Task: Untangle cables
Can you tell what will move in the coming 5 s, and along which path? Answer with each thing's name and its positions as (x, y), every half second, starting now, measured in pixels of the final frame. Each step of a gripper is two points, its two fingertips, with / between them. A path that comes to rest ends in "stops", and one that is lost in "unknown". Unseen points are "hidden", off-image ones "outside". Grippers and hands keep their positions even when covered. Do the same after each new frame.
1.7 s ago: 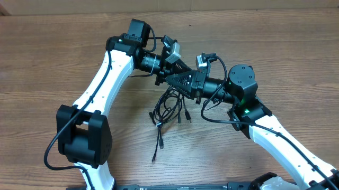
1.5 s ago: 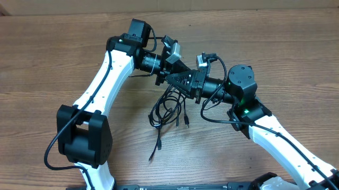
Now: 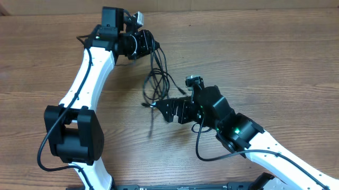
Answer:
black cable with dark plug: (157, 82) (170, 88) (169, 89) (174, 90) (175, 88) (173, 83) (174, 79) (181, 82) (182, 82) (185, 77) (182, 78)
short black USB cable: (159, 76) (169, 78) (168, 79) (173, 81) (173, 78) (160, 71) (150, 67) (158, 74) (159, 75) (162, 75) (163, 80)
long black cable with silver plugs: (157, 80) (169, 84) (166, 84) (172, 86) (173, 83) (163, 76) (153, 71) (158, 76) (158, 78) (160, 79) (160, 84)
robot's left gripper: (158, 45)/(158, 45) (164, 49)/(164, 49) (164, 50)/(164, 50) (169, 53)/(169, 52) (169, 49)/(169, 49) (111, 42)/(111, 41) (124, 44)/(124, 44) (139, 64)/(148, 62) (124, 73)/(143, 63) (135, 85)/(146, 78) (145, 83)/(145, 83)
robot's right gripper: (159, 103)/(179, 100) (155, 97)/(176, 80) (155, 108)/(162, 99) (150, 106)/(161, 94) (164, 104)/(164, 104) (228, 95)/(228, 95) (228, 91)/(239, 97) (219, 89)/(235, 99) (218, 89)/(236, 101) (217, 89)/(235, 101) (193, 90)/(212, 95)

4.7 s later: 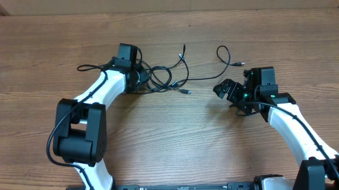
black cable with dark plug: (186, 75) (180, 79) (178, 81) (186, 81) (174, 83) (135, 89) (87, 79) (40, 82) (27, 75) (22, 72) (22, 71)
short black USB cable: (163, 75) (162, 82) (163, 85) (175, 91) (202, 91) (252, 94) (263, 97) (261, 96) (254, 92) (250, 88) (247, 87)
long black cable with silver plugs: (161, 79) (159, 86) (159, 89) (175, 95) (201, 94) (249, 95) (263, 97) (260, 96) (253, 92) (249, 89) (248, 89)
robot's left gripper: (139, 82)/(145, 77) (145, 86)/(145, 86) (159, 74)/(159, 74) (175, 70)/(175, 70) (155, 61)/(155, 61) (78, 52)/(78, 52) (10, 29)/(10, 29) outside (31, 59)/(46, 50) (82, 51)/(98, 41) (147, 50)/(163, 46)
robot's right gripper: (215, 90)/(233, 101) (184, 89)/(202, 92) (179, 88)/(198, 91) (186, 89)/(206, 92) (230, 92)/(250, 104) (279, 99)/(292, 120) (293, 101)/(300, 125) (270, 99)/(279, 121) (251, 96)/(264, 116) (237, 101)/(239, 104) (233, 83)/(251, 97)

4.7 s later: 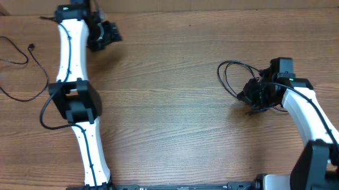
short black USB cable: (248, 88) (246, 87) (246, 87) (246, 87) (246, 87) (246, 87) (247, 87) (233, 84) (216, 80) (185, 68) (160, 48)
long black cable with silver plugs: (248, 89) (248, 89) (248, 89) (248, 89) (248, 89) (248, 89) (249, 89) (235, 86) (217, 82) (177, 70) (145, 58)
robot's left gripper: (108, 47)/(124, 39) (176, 53)/(193, 57) (204, 59)/(222, 73) (200, 62)/(219, 75) (208, 64)/(229, 75) (221, 71)/(241, 75) (226, 77)/(241, 77) (234, 77)/(240, 77) (206, 77)/(206, 77) (162, 37)/(162, 37) (166, 15)/(166, 15)
robot's right gripper: (239, 96)/(239, 97) (235, 84)/(254, 97) (236, 84)/(255, 98) (236, 84)/(255, 98) (236, 84)/(255, 98) (236, 84)/(255, 98) (236, 84)/(255, 98) (236, 84)/(255, 98) (236, 84)/(255, 98) (234, 77)/(246, 88) (186, 82)/(201, 93)

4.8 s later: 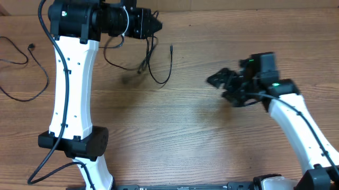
short black USB cable: (155, 54) (168, 40) (169, 37) (171, 34) (165, 34) (160, 34) (156, 33) (147, 28) (109, 22) (92, 22) (95, 31)
long black cable with silver plugs: (132, 55) (164, 61) (166, 70) (167, 80) (158, 84) (149, 88) (142, 94) (143, 108) (153, 108) stops
robot's left gripper: (163, 25)/(163, 25) (166, 13)/(166, 13) outside outside outside outside outside outside outside outside (77, 30)/(82, 28)
robot's right gripper: (204, 82)/(218, 94) (174, 70)/(189, 80) (174, 65)/(187, 76) (197, 96)/(197, 96) (178, 73)/(192, 80) (147, 69)/(165, 72) (149, 65)/(165, 71) (175, 98)/(184, 102) (195, 101)/(214, 115) stops

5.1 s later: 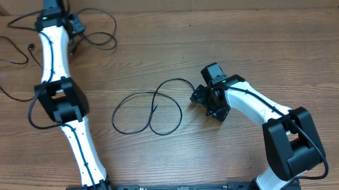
short black USB cable: (97, 33) (99, 37) (111, 45) stops
long black cable with silver plugs: (153, 108) (153, 108) (153, 108) (153, 108) (153, 108) (153, 108) (153, 108) (154, 108) (123, 99) (62, 94) (39, 121)
robot's left gripper: (66, 37)/(78, 28) (66, 36)/(84, 21) (82, 36)/(101, 27) (108, 43)/(132, 43) (103, 58)/(130, 61) (139, 95)/(163, 102) (143, 116)/(157, 120) (153, 115)/(153, 115) (122, 98)/(122, 98) (49, 105)/(49, 104) (31, 123)/(32, 122)
robot's right gripper: (195, 101)/(214, 115) (195, 101)/(214, 115) (194, 100)/(214, 114) (197, 104)/(217, 117) (226, 91)/(249, 106) (232, 94)/(255, 109) (228, 99)/(253, 115) stops

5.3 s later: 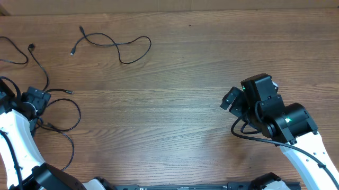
robot's left gripper: (35, 125)/(46, 99) (51, 108)/(69, 88) (73, 131)/(99, 119) (82, 113)/(111, 110) (99, 104)/(126, 108) (94, 110)/(121, 109) stops
robot's right gripper: (227, 99)/(251, 115) (227, 99)/(251, 115) (227, 99)/(251, 115) (227, 99)/(251, 115) (227, 99)/(251, 115) (227, 99)/(251, 115) (227, 99)/(251, 115) (227, 99)/(251, 115) (227, 99)/(251, 115) (237, 98)/(263, 113) (267, 96)/(294, 108)

